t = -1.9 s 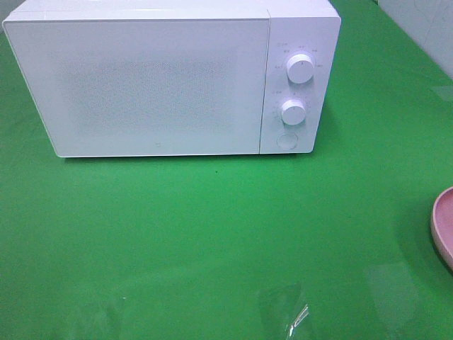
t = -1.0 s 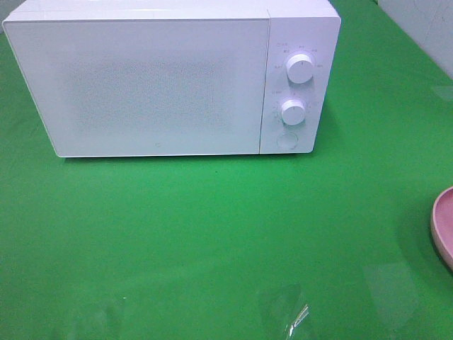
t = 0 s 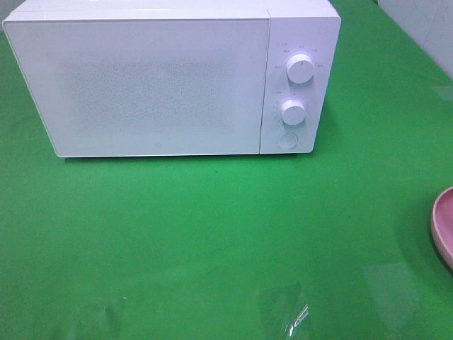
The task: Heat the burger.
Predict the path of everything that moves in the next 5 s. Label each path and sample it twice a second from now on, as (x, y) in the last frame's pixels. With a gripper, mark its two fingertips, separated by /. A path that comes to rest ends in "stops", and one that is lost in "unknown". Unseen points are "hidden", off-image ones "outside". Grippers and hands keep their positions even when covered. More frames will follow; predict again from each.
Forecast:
black robot gripper: outside outside (415, 57)/(432, 57) (366, 91)/(385, 93) (325, 124)/(341, 128) (324, 130)/(341, 133) (328, 150)/(331, 160) (314, 158)/(316, 166) (304, 156)/(306, 163) (297, 147)/(299, 154) (290, 138)/(292, 145)

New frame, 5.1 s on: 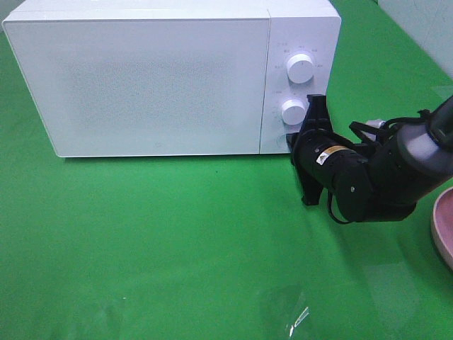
white microwave door: (147, 88) (147, 88) (146, 90) (136, 103) (102, 138) (84, 155) (81, 157) stops
black robot gripper: (289, 137)/(290, 143) (286, 138)/(288, 144) (285, 137)/(286, 143) (282, 137)/(284, 142) (282, 137)/(284, 142) (284, 133)/(285, 139) (290, 139)/(291, 145) (298, 152)/(300, 158) (307, 165)/(308, 172) (347, 176)/(350, 185) (396, 187)/(399, 198)

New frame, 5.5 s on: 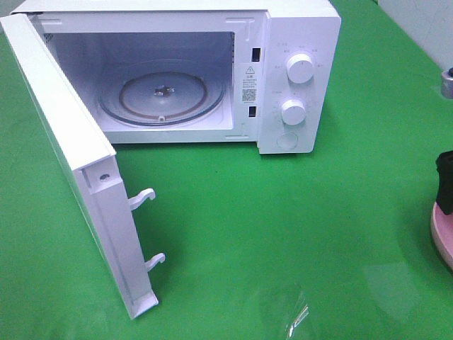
pink plate: (446, 228) (446, 228) (446, 228) (446, 228) (446, 228) (448, 227) (449, 227) hidden hidden hidden (452, 207)
black robot gripper: (444, 198)/(449, 211) (441, 220)/(437, 234) (436, 237)/(426, 253) (438, 247)/(426, 266) (440, 249)/(429, 268) (443, 246)/(436, 265) (447, 244)/(444, 261) (451, 241)/(449, 257) (452, 239)/(451, 254) (452, 237)/(452, 251) (452, 234)/(452, 249)

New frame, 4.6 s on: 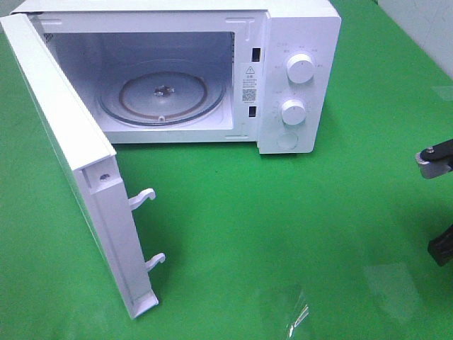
pink plate: hidden (452, 207) (447, 207) (427, 206) (406, 205) (386, 204) (347, 194) (309, 184) (285, 179) (281, 181) (276, 177)
burger with lettuce: hidden hidden (450, 170) (425, 173) (400, 177) (375, 180) (328, 170) (280, 160) (252, 156) (251, 160) (248, 158)
black robot gripper: (452, 237)/(452, 251) (452, 234)/(452, 248) (450, 230)/(450, 244) (435, 228)/(435, 242) (419, 225)/(419, 241) (403, 223)/(403, 239) (372, 207)/(374, 225) (341, 190)/(344, 210) (327, 181)/(330, 201) (337, 181)/(339, 200) (339, 176)/(342, 195)

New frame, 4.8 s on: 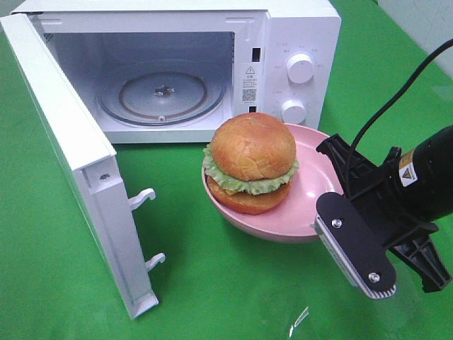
pink plate: (279, 182) (272, 169) (232, 155) (210, 139) (187, 123) (171, 119) (163, 111) (160, 95) stops
burger with lettuce: (251, 163) (243, 151) (207, 139) (183, 122) (160, 106) (144, 103) (139, 93) (140, 76) stops
black robot gripper: (343, 181)/(345, 200) (334, 169)/(338, 187) (290, 150)/(293, 169) (261, 134)/(264, 152) (232, 118)/(235, 136) (211, 115)/(214, 131) (198, 106)/(201, 122) (190, 93)/(192, 108) (188, 93)/(190, 108) stops

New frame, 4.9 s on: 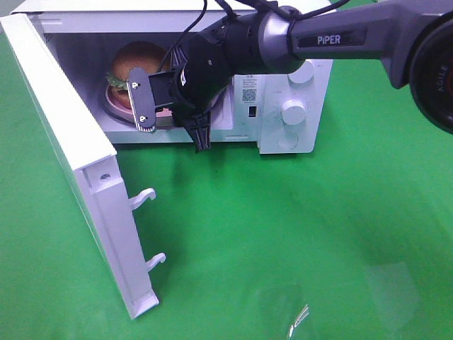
black robot gripper: (184, 93)/(186, 108) (186, 90)/(189, 111) (195, 84)/(199, 127) (208, 78)/(209, 138) (229, 80)/(223, 142) (262, 92)/(257, 154) (311, 103)/(309, 166) (390, 98)/(383, 155) outside outside outside

